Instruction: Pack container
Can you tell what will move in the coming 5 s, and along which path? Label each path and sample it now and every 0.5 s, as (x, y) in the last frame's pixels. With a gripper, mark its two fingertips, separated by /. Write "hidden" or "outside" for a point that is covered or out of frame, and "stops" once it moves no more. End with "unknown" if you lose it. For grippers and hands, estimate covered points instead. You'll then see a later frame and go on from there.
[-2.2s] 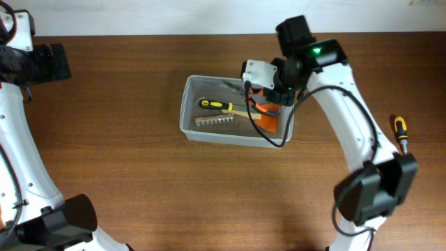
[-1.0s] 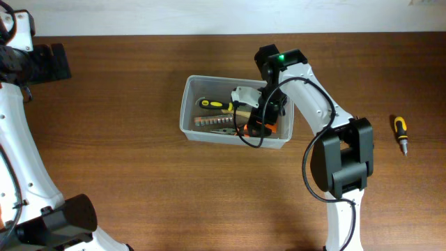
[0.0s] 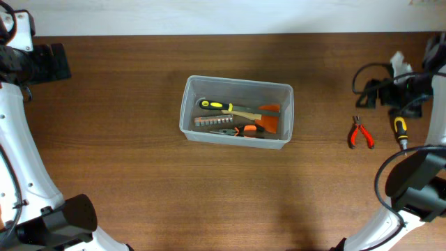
small red cutting pliers: (360, 133) (360, 133) (360, 133) (361, 133) (362, 131) (348, 125) (312, 89) (254, 96) (228, 106) (216, 116) (212, 124)
robot's right gripper: (357, 105)/(387, 113) (362, 127)/(389, 133) (362, 135)/(385, 139) (363, 140)/(377, 143) (370, 141)/(372, 142) (360, 142)/(360, 142) (333, 91)/(333, 91) (261, 94)/(261, 93) (242, 93)/(242, 93) (225, 109)/(225, 109) (224, 113)/(224, 113)

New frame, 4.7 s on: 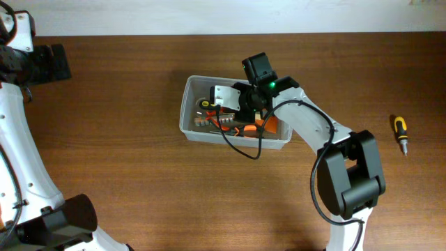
small red cutting pliers: (213, 119) (212, 128) stops
stubby yellow and black screwdriver: (401, 135) (401, 135) hidden hidden (401, 135) (401, 135) (401, 135) (398, 135) (389, 135) (375, 124) (322, 88)
robot's right gripper: (225, 111)/(225, 111) (223, 127)/(226, 99) (262, 72)/(291, 46) (394, 93)/(434, 101) (387, 121)/(419, 124) (382, 133)/(413, 132) (385, 139)/(411, 139) (392, 137)/(406, 137) (388, 137)/(394, 137) (371, 130)/(375, 132) (323, 74)/(327, 74)

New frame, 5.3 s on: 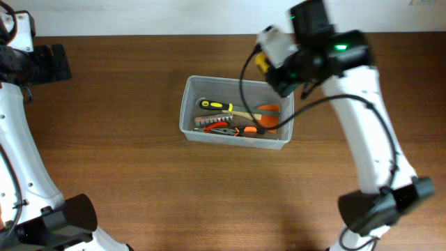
stubby yellow and black screwdriver: (268, 71) (260, 95) (259, 108) (262, 120) (263, 124) (263, 124) (263, 124) (263, 124) (263, 124) (262, 125) (261, 128)
robot's left gripper: (20, 72)/(65, 65) (20, 72)/(65, 65) (20, 72)/(65, 65) (20, 72)/(65, 65) (20, 72)/(65, 65) (20, 72)/(65, 65) (17, 63)/(63, 56) (58, 59)/(95, 55) (98, 97)/(123, 86) (109, 103)/(132, 91) (126, 91)/(147, 87)
robot's right gripper: (269, 79)/(273, 76) (263, 99)/(264, 95) (261, 116)/(262, 112) (259, 127)/(265, 115) (258, 121)/(275, 97) (313, 63)/(355, 40) (378, 57)/(413, 67) (331, 99)/(331, 99) (292, 89)/(292, 89) (283, 82)/(283, 82) (302, 90)/(302, 90)

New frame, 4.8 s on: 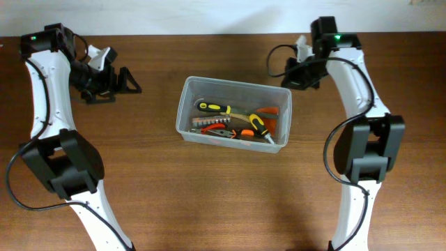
orange and black long-nose pliers: (234, 134) (234, 134) (234, 134) (236, 134) (246, 141) (249, 143) (245, 142) (232, 140) (235, 140) stops
small red cutting pliers: (208, 130) (208, 130) (208, 130) (210, 131) (219, 137) (222, 139) (218, 140) (204, 142) (207, 142) (211, 142) (211, 142)
stubby yellow and black screwdriver: (261, 128) (261, 128) (260, 128) (262, 127) (273, 134) (276, 136) (271, 134) (256, 128) (259, 129) (263, 130) (263, 130)
clear plastic container: (234, 114) (234, 114) (233, 114) (235, 115) (246, 121) (250, 122) (244, 122) (229, 121) (232, 121) (236, 121) (237, 121)
file with yellow and black handle: (236, 112) (236, 112) (235, 112) (237, 112) (247, 118) (250, 120) (244, 119) (227, 117) (230, 117) (234, 117) (234, 117)
orange scraper with wooden handle: (252, 119) (252, 119) (250, 119) (252, 119) (262, 125) (266, 127) (260, 126) (244, 121) (247, 121) stops
rail of metal sockets: (211, 121) (211, 121) (210, 121) (211, 122) (222, 128) (225, 129) (219, 130) (204, 132) (207, 132) (211, 132) (211, 132)
robot's left gripper: (117, 99)/(141, 90) (155, 89)/(155, 89) (167, 118)/(167, 118) (182, 129)/(182, 129) (191, 135)/(191, 135) (184, 133)/(184, 133) (158, 129)/(158, 129) (159, 130)/(159, 130) (170, 123)/(170, 122) (184, 120)/(184, 120) (160, 95)/(163, 94)
robot's right gripper: (283, 85)/(283, 85) (311, 98)/(311, 98) (291, 99)/(291, 99) (289, 91)/(289, 91) (303, 101)/(303, 101) (322, 104)/(322, 104) (307, 113)/(307, 113) (280, 96)/(280, 96) (287, 98)/(287, 98) (300, 105)/(300, 105) (305, 97)/(305, 97)

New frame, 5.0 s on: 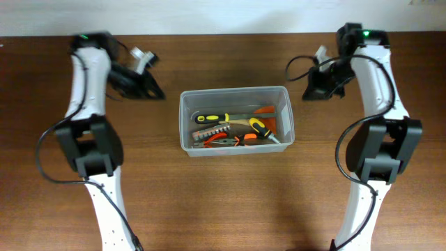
robot's left gripper: (160, 95)/(163, 94) (89, 36)/(109, 40) (21, 32)/(84, 47) (16, 35)/(82, 51) stops
robot's right gripper: (305, 97)/(305, 97) (373, 33)/(373, 33) (411, 83)/(437, 82) (412, 122)/outside (411, 123)/outside (421, 107)/outside (382, 112)/(443, 111) (335, 158)/(377, 158) (321, 169)/(360, 166) (316, 174)/(353, 172) (314, 176)/(350, 174)

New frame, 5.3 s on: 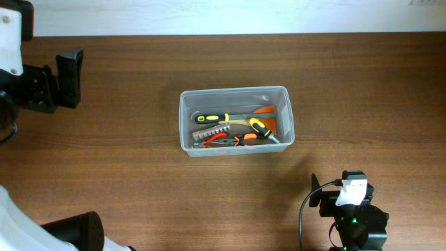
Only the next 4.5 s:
robot's left gripper: (15, 36)/(81, 51) (19, 39)/(83, 53) (63, 35)/(119, 55) (114, 106)/(158, 126) (136, 151)/(171, 166) (134, 157)/(169, 170) (108, 161)/(147, 162) (101, 165)/(140, 160) stops

